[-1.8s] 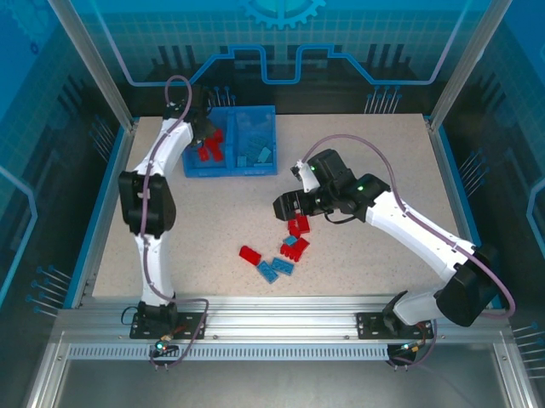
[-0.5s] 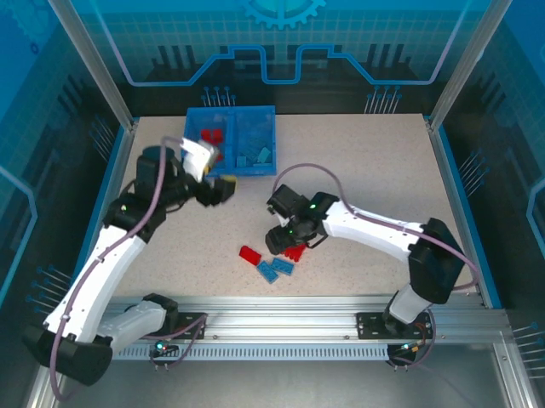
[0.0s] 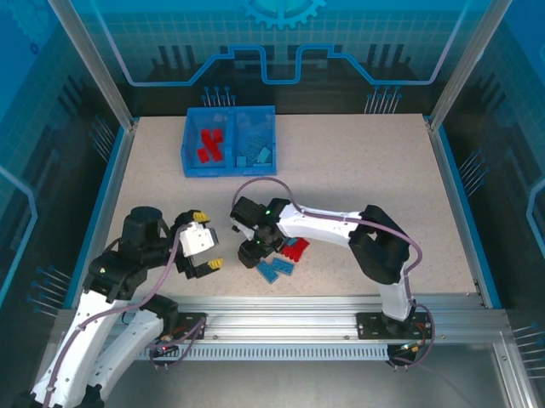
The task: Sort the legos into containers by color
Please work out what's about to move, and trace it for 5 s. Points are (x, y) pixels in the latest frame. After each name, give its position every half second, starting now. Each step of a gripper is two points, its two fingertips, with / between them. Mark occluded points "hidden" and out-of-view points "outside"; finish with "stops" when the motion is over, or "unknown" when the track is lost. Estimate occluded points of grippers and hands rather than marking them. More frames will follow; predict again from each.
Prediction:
long red lego brick: hidden (248, 257) (234, 217) (221, 178) (207, 139) (210, 156) stops
robot's left gripper: (209, 222)/(221, 257) (209, 230)/(221, 265) (177, 188)/(209, 206) (154, 196)/(182, 182) (160, 207)/(187, 191) (176, 210)/(201, 196) (243, 235)/(272, 239) (252, 271)/(279, 285) (259, 263)/(275, 278) (258, 262)/(273, 273) (236, 226)/(254, 231)
robot's right gripper: (249, 261)/(263, 250) (250, 262)/(254, 258) (233, 203)/(237, 201) (220, 150)/(225, 148) (208, 132)/(222, 129) (217, 134)/(238, 128) (309, 178)/(339, 173) (317, 197)/(346, 193) (317, 202)/(344, 197) (314, 222)/(339, 218) (315, 215)/(340, 211)

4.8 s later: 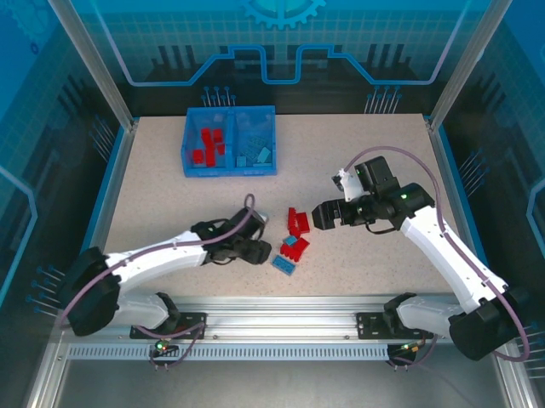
long red lego brick: (292, 218) (292, 218) (292, 218) (292, 218) (292, 218) (291, 219) (290, 219) (289, 223) (275, 193) (219, 136) (213, 131)
robot's left gripper: (247, 242)/(264, 250) (225, 175)/(243, 174) (239, 119)/(256, 116) (242, 115)/(264, 112) (227, 125)/(253, 127) (214, 188)/(236, 216) (215, 198)/(236, 227) (212, 194)/(234, 222) (196, 199)/(222, 228) (162, 193)/(196, 193) (162, 198)/(195, 194)
robot's right gripper: (315, 219)/(340, 215) (313, 209)/(339, 206) (313, 205)/(339, 203) (315, 204)/(340, 201) (307, 209)/(329, 208) (283, 206)/(298, 203) (283, 212)/(293, 209) (284, 221)/(290, 220) (267, 188)/(273, 186) (222, 132)/(228, 130) (210, 129)/(215, 128)

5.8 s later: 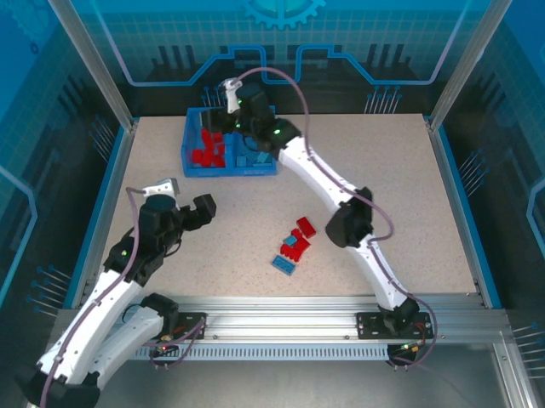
long red lego brick: (306, 227) (306, 227) (306, 227) (305, 227) (298, 223) (282, 193) hidden (204, 137) stops
robot's left gripper: (179, 208)/(208, 199) (254, 214)/(283, 211) (285, 229)/(310, 223) (295, 229)/(315, 225) (296, 225)/(305, 225) (280, 198)/(289, 197) (198, 126)/(207, 123) (194, 126)/(205, 124) (184, 114)/(198, 110) (202, 167)/(220, 178) (209, 210)/(225, 243)
robot's right gripper: (204, 116)/(223, 111) (318, 170)/(345, 173) (347, 223)/(377, 233) (346, 229)/(376, 238) (346, 234)/(375, 243) (328, 227)/(355, 232) (314, 206)/(341, 211) (315, 206)/(343, 210) (308, 206)/(335, 209) (268, 241)/(283, 231) (273, 246)/(284, 238)

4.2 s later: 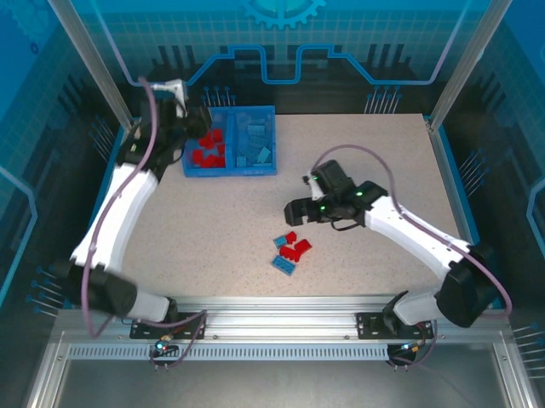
small blue lego brick: (280, 241) hidden hidden hidden hidden hidden hidden hidden hidden (253, 153) (253, 153)
small red lego brick: (290, 237) (290, 237) (290, 237) hidden hidden (305, 229) (305, 229) (305, 229) (305, 229) (305, 229) hidden
robot's left gripper: (190, 117)/(204, 114) (201, 193)/(223, 223) (211, 209)/(226, 242) (213, 207)/(227, 240) (213, 207)/(228, 240) (214, 209)/(228, 242) (217, 220)/(228, 254) (218, 210)/(233, 242) (186, 200)/(215, 204) (198, 210)/(224, 201) (285, 213)/(310, 224)
robot's right gripper: (290, 215)/(317, 212) (269, 245)/(281, 236) (278, 246)/(290, 237) (276, 249)/(291, 237) (285, 241)/(305, 229) (273, 243)/(291, 227) (279, 240)/(284, 235) (260, 162)/(267, 159) (250, 141)/(258, 138) (245, 125)/(264, 117) (323, 170)/(353, 166)

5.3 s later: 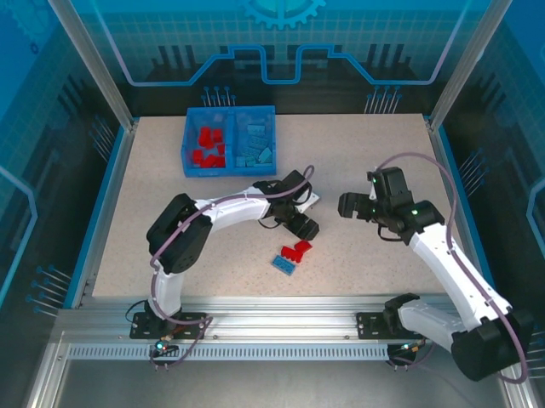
long red lego brick: (291, 254) (291, 254) (291, 254) (291, 254) (291, 254) (291, 254) (291, 254) (291, 254) (291, 254) (287, 246) (267, 207)
robot's left gripper: (295, 221)/(311, 234) (304, 227)/(310, 233) (298, 216)/(303, 220) (220, 120)/(227, 120) (208, 124)/(215, 122) (208, 118)/(221, 114) (227, 140)/(243, 147) (227, 216)/(234, 249) (231, 222)/(235, 256) (234, 225)/(236, 261) (232, 221)/(237, 257)
robot's right gripper: (345, 203)/(376, 207) (345, 225)/(374, 232) (326, 218)/(351, 224) (314, 199)/(338, 204) (310, 198)/(335, 203) (309, 196)/(334, 200) (295, 226)/(321, 221) (282, 253)/(294, 243) (285, 252)/(293, 244) (285, 253)/(292, 245) (277, 221)/(283, 216)

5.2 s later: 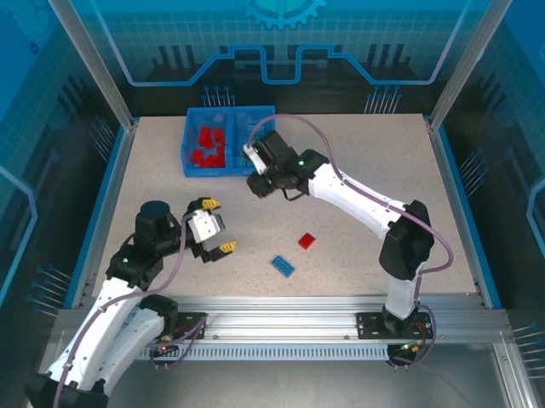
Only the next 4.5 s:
long red lego brick: (259, 191) hidden (211, 129) (213, 129) stops
robot's left gripper: (220, 207)/(234, 240) (184, 178)/(213, 185) (174, 180)/(203, 180) (172, 180)/(202, 180) (197, 189)/(222, 187) (287, 220)/(308, 235) (292, 237)/(307, 250) (300, 239)/(307, 246) (285, 207)/(293, 211) (218, 120)/(226, 119)
robot's right gripper: (254, 184)/(261, 180) (222, 144)/(229, 142) (211, 135)/(218, 134) (205, 134)/(219, 131) (224, 107)/(246, 105) (335, 183)/(362, 192) (356, 222)/(383, 236) (352, 225)/(379, 240) (336, 217)/(360, 229) (332, 203)/(355, 216)

